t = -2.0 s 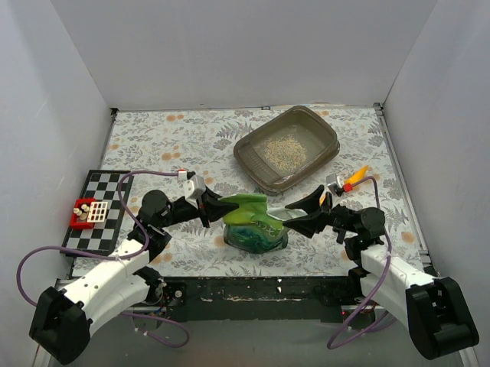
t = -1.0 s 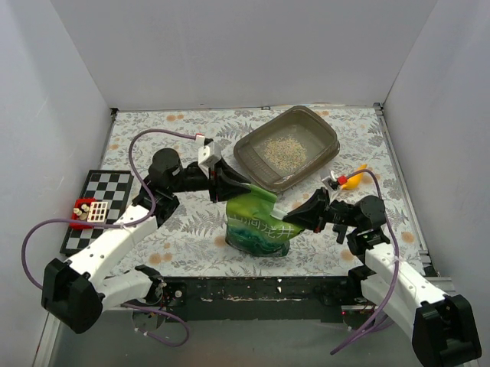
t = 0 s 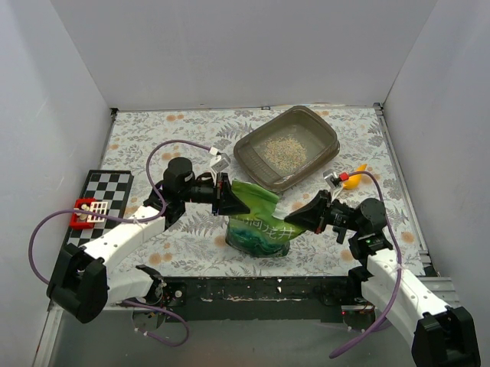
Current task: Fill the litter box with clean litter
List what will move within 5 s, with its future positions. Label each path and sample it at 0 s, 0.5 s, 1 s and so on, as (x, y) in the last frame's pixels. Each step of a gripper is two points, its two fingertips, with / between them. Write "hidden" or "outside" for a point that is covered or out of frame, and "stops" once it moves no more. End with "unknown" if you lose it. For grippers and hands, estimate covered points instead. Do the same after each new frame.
green litter bag: (259, 222) (260, 229) (262, 236) (264, 236) (263, 235) stops
robot's left gripper: (250, 210)/(250, 210) (241, 229)/(242, 229) (236, 242)/(237, 242) (239, 239)/(239, 239) (238, 236)/(239, 236) (240, 234)/(240, 234) (240, 234)/(240, 234) (240, 233)/(241, 233) (238, 228)/(239, 228) (234, 195)/(237, 200) (245, 206)/(246, 219)
robot's right gripper: (285, 217)/(285, 217) (284, 228)/(284, 228) (287, 244)/(287, 244) (290, 237)/(294, 237) (292, 218)/(298, 208) (264, 258)/(266, 241) (266, 252)/(269, 234) (267, 246)/(269, 238) (265, 241)/(265, 239) (271, 234)/(271, 234) (271, 236)/(271, 236)

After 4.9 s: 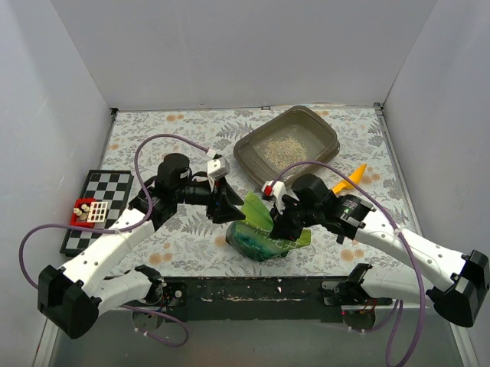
green litter bag: (263, 231) (263, 230) (264, 233) (259, 236) (254, 239) (247, 239) (245, 239) (246, 237) (250, 235) stops
robot's left gripper: (244, 204)/(246, 217) (255, 213)/(254, 229) (257, 219)/(257, 236) (258, 231)/(258, 232) (243, 230)/(244, 231) (238, 230)/(238, 232) (236, 230)/(237, 231) (241, 220)/(241, 221) (236, 222)/(239, 229) (245, 217)/(249, 229) (249, 224)/(249, 225)
robot's right gripper: (271, 235)/(271, 235) (271, 235)/(271, 235) (272, 236)/(272, 236) (275, 234)/(275, 234) (277, 232)/(283, 210) (276, 240)/(277, 216) (269, 243)/(268, 228) (274, 225)/(274, 225) (278, 232)/(278, 232) (277, 230)/(277, 230) (278, 230)/(279, 225)

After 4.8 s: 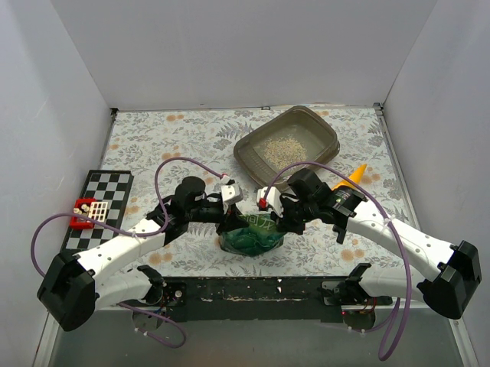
black bag clip: (342, 232) (342, 232) (342, 232) (342, 232) (344, 231) (340, 221) (329, 194) (315, 169) (294, 162) (284, 161) (275, 165)
robot's left gripper: (249, 224)/(249, 225) (243, 223)/(243, 224) (239, 223)/(240, 224) (239, 222)/(240, 224) (239, 222)/(239, 224) (239, 223)/(239, 224) (238, 215)/(242, 222) (253, 175)/(259, 184) (266, 157)/(267, 161) (268, 152)/(266, 156) (268, 149)/(267, 153)
robot's right gripper: (277, 230)/(277, 230) (294, 204)/(308, 191) (329, 219)/(347, 219) (334, 227)/(347, 229) (337, 227)/(343, 228) (345, 225)/(345, 225) (344, 200)/(344, 200) (319, 169)/(319, 169) (303, 162)/(303, 162) (294, 159)/(294, 159) (285, 165)/(285, 165)

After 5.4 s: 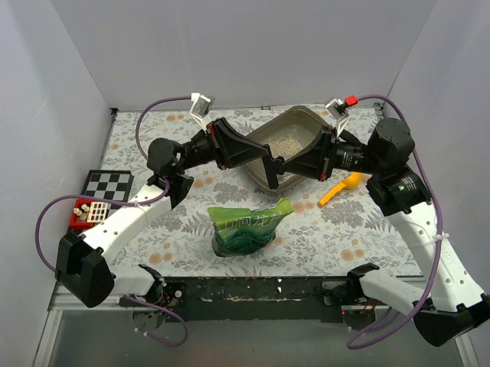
black bag clip: (272, 167) (272, 169) (270, 170) (270, 171) (268, 170) (277, 171) (280, 178) (279, 186) (273, 194) (264, 203) (260, 205)
robot's left gripper: (268, 149)/(267, 149) (268, 151)/(268, 152) (266, 153)/(266, 154) (266, 153)/(266, 154) (266, 152)/(266, 153) (258, 160)/(260, 168) (239, 196)/(244, 206) (230, 217)/(235, 227) (232, 224)/(233, 225) stops
robot's right gripper: (281, 165)/(281, 165) (284, 167)/(288, 160) (286, 174)/(290, 162) (280, 170)/(283, 159) (273, 168)/(274, 166) (283, 167)/(283, 167) (293, 182)/(293, 182) (285, 186)/(285, 186) (276, 193)/(276, 193) (266, 201)/(266, 201) (262, 204)/(262, 204)

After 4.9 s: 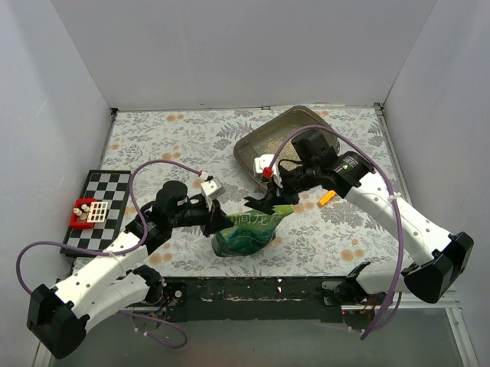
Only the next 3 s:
black bag clip: (260, 204) (261, 209) (262, 214) (262, 218) (262, 215) stops
robot's left gripper: (233, 223)/(234, 224) (233, 222)/(233, 223) (233, 221)/(234, 223) (233, 221)/(233, 222) (232, 218)/(233, 219) (228, 185)/(242, 205) (222, 159)/(244, 178)
robot's right gripper: (263, 203)/(263, 203) (264, 209)/(264, 209) (266, 214)/(266, 214) (264, 219)/(263, 215) (268, 222)/(270, 197) (269, 196)/(288, 176) (297, 175)/(325, 165)

